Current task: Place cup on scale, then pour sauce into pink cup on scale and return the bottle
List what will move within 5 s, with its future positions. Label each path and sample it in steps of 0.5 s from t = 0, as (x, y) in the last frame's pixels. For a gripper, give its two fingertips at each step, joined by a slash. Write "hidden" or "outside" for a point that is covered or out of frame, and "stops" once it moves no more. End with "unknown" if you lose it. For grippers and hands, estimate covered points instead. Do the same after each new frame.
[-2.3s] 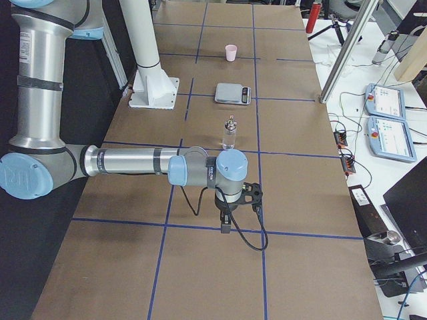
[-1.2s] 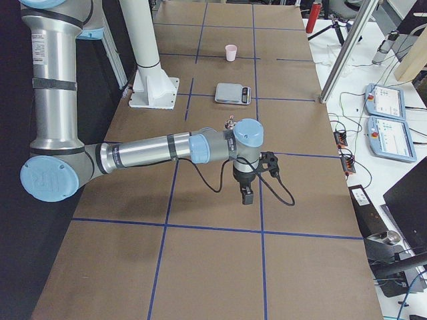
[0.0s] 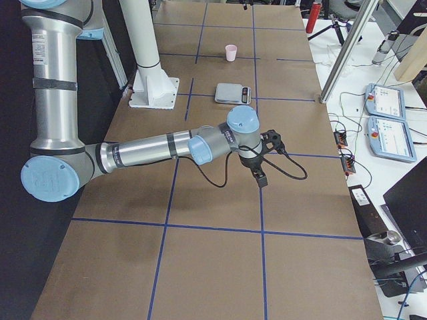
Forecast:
pink cup: (231, 53) (231, 53) (231, 53) (231, 53) (232, 53) (232, 54) (232, 66) (232, 77) (232, 82) (232, 83) hidden
robot's left gripper: (251, 9)/(246, 13) (244, 30)/(242, 33) (236, 43)/(235, 45) (233, 47)/(232, 49) (232, 49)/(232, 49) (234, 49)/(234, 50) (232, 65)/(232, 65) (232, 74)/(232, 75) (233, 75)/(233, 76) (234, 69)/(234, 73) (238, 44)/(234, 50)

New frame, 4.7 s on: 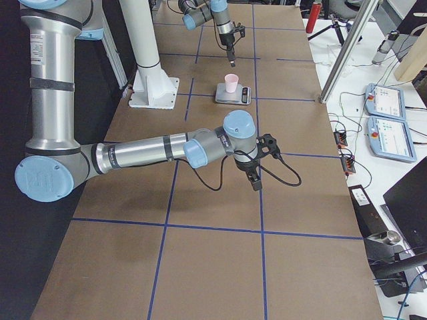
robot's left gripper: (234, 62)/(234, 67) (243, 34)/(238, 41) outside/(252, 4) outside outside stops
robot's right gripper: (246, 168)/(256, 187) (248, 157)/(256, 176) (245, 125)/(249, 143) (232, 99)/(233, 116) (219, 105)/(220, 121) (214, 113)/(214, 128) (219, 126)/(219, 140) (224, 132)/(224, 145) (227, 134)/(227, 147) (231, 131)/(231, 144) (234, 133)/(234, 143)

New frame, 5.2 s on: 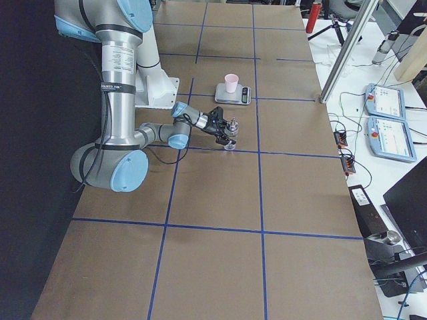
clear glass sauce bottle: (231, 134) (233, 124) (235, 114) (238, 106) (240, 99) (240, 94) (240, 90) (241, 93) stops
robot's right gripper: (235, 133)/(235, 143) (236, 127)/(237, 137) (239, 109)/(241, 117) (242, 102)/(245, 109) (243, 99)/(246, 104) (243, 92)/(246, 93) (243, 94)/(246, 92) (243, 98)/(247, 93) (244, 100)/(248, 94) (245, 97)/(249, 89) (246, 96)/(249, 86)

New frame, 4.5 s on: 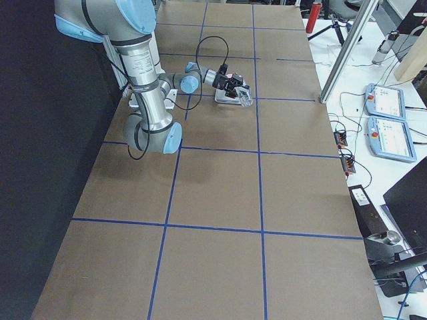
clear glass sauce bottle: (243, 94) (243, 92) (243, 90) (243, 89) (243, 89) (243, 89) (242, 87) (240, 85) (238, 83) (238, 85) (235, 100)
robot's right gripper: (245, 97)/(249, 89) (246, 95)/(249, 86) (246, 95)/(249, 84) (246, 94)/(249, 84) (246, 95)/(249, 84) (246, 95)/(249, 84) (246, 93)/(249, 83) (245, 92)/(249, 85) (242, 89)/(246, 87) (241, 88)/(245, 92) (239, 99)/(240, 107)

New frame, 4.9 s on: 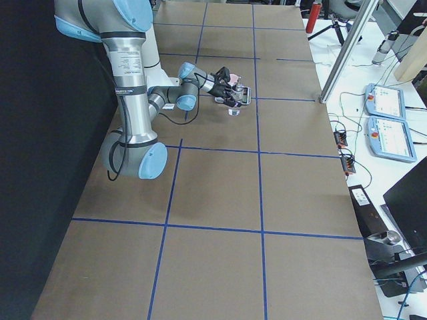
clear glass sauce bottle: (235, 99) (234, 110) (234, 121) (232, 126) (231, 129) (230, 131) stops
robot's right gripper: (239, 97)/(241, 105) (238, 116)/(239, 124) (239, 121)/(238, 130) (237, 126)/(236, 135) (235, 129)/(235, 138) (235, 130)/(234, 139) (235, 130)/(234, 139) (234, 129)/(234, 138) (233, 127)/(232, 140) (233, 127)/(232, 140) (229, 126)/(229, 139)

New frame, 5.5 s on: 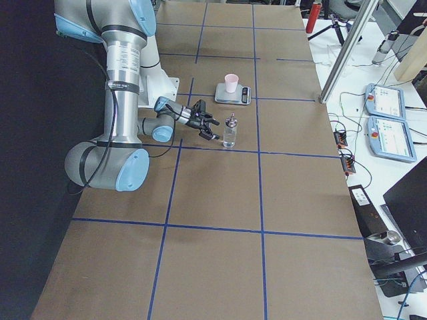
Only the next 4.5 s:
robot's right gripper: (219, 125)/(219, 138) (213, 130)/(213, 142) (217, 140)/(218, 152) (226, 153)/(229, 166) (232, 162)/(238, 177) (240, 167)/(249, 186) (229, 200)/(234, 222) (221, 215)/(224, 239) (221, 212)/(224, 235) (221, 210)/(224, 233)

